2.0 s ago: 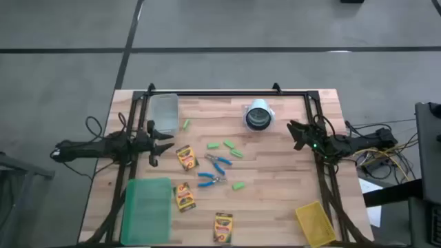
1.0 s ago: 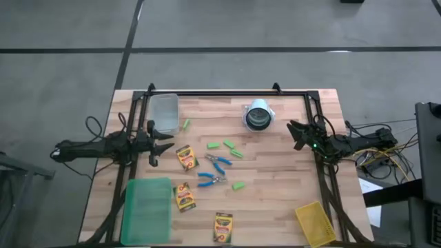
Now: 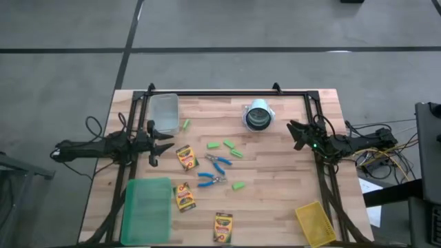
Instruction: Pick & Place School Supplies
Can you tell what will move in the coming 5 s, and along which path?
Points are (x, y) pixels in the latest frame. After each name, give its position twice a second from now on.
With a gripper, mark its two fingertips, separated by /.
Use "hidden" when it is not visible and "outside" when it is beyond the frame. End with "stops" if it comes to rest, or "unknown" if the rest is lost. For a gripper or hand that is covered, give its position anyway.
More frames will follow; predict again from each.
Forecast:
robot's right gripper: (287, 124)/(290, 121) (287, 124)/(290, 121) (287, 124)/(290, 121) (287, 124)/(290, 121) (287, 124)/(290, 121) (287, 124)/(290, 121) (287, 124)/(289, 122) (287, 123)/(288, 123) (291, 135)/(288, 130) (287, 150)/(283, 143) (270, 166)/(265, 157)

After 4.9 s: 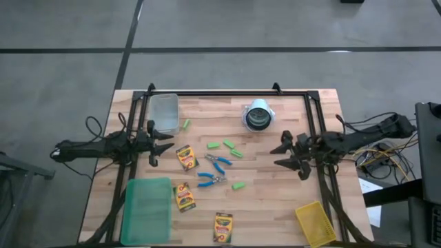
robot's right gripper: (273, 162)/(269, 153) (253, 184)/(249, 175) (236, 199)/(235, 190) (230, 203)/(230, 194) (228, 215)/(227, 206) (228, 216)/(229, 207) (229, 216)/(230, 207) (231, 216)/(231, 207) (229, 218)/(229, 208) (232, 221)/(230, 211) (233, 224)/(232, 218)

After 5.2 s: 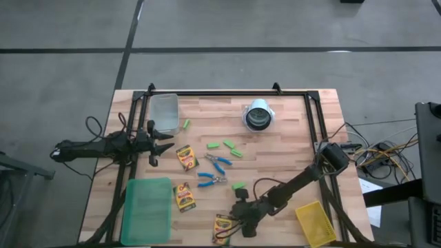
yellow crayon box: (223, 229) (223, 229) (223, 229) (221, 222) (220, 214) (215, 212) (206, 213) (202, 211) (214, 209) (227, 207) (228, 204)
robot's right gripper: (234, 224)/(233, 219) (234, 223)/(234, 223) (233, 221)/(233, 221) (233, 217)/(233, 217) (228, 208)/(228, 208) (223, 204)/(223, 204) (212, 208)/(212, 208) (209, 205)/(209, 205) (217, 201)/(217, 201) (237, 203)/(237, 203) (236, 201)/(236, 201)

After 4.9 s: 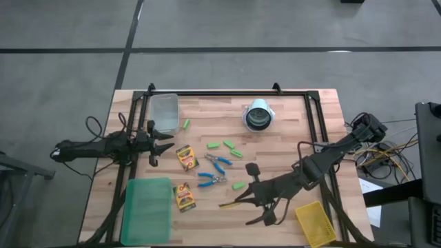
yellow crayon box: (229, 205) (223, 200) (224, 200) (224, 200) (222, 193) (221, 189) (221, 189) (221, 188) (220, 184) stops
robot's left gripper: (174, 138)/(175, 145) (174, 138)/(175, 145) (174, 138)/(175, 145) (175, 138)/(175, 145) (174, 137)/(172, 139) (173, 137)/(172, 138) (167, 135)/(164, 139) (187, 147)/(184, 155) (200, 161)/(197, 170) (209, 171)/(207, 179) (214, 175)/(212, 183)
robot's right gripper: (236, 201)/(236, 201) (231, 198)/(231, 198) (231, 197)/(231, 197) (230, 195)/(230, 195) (228, 187)/(228, 187) (227, 185)/(227, 185) (227, 184)/(227, 184) (226, 181)/(226, 181) (226, 179)/(226, 179) (226, 176)/(226, 176) (226, 176)/(226, 176)

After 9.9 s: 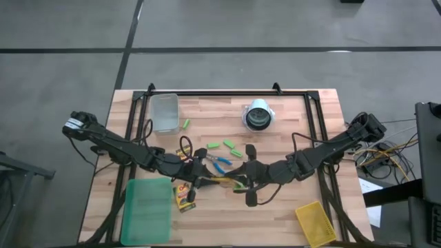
yellow crayon box: (223, 182) (223, 182) (224, 181) (224, 181) (224, 181) (223, 181) (220, 172) (203, 162) (182, 169) (156, 183) (145, 196)
robot's left gripper: (220, 180)/(220, 182) (220, 180)/(220, 182) (220, 180)/(220, 182) (220, 180)/(220, 182) (220, 179)/(219, 182) (219, 179)/(219, 181) (216, 170)/(215, 172) (199, 155)/(199, 157) (177, 170)/(177, 172) (151, 180)/(151, 182) (143, 194)/(144, 196)
robot's right gripper: (225, 175)/(225, 175) (225, 174)/(225, 174) (225, 170)/(227, 163) (224, 174)/(227, 159) (225, 175)/(228, 158) (242, 175)/(243, 157) (268, 176)/(266, 156) (269, 180)/(267, 161) stops

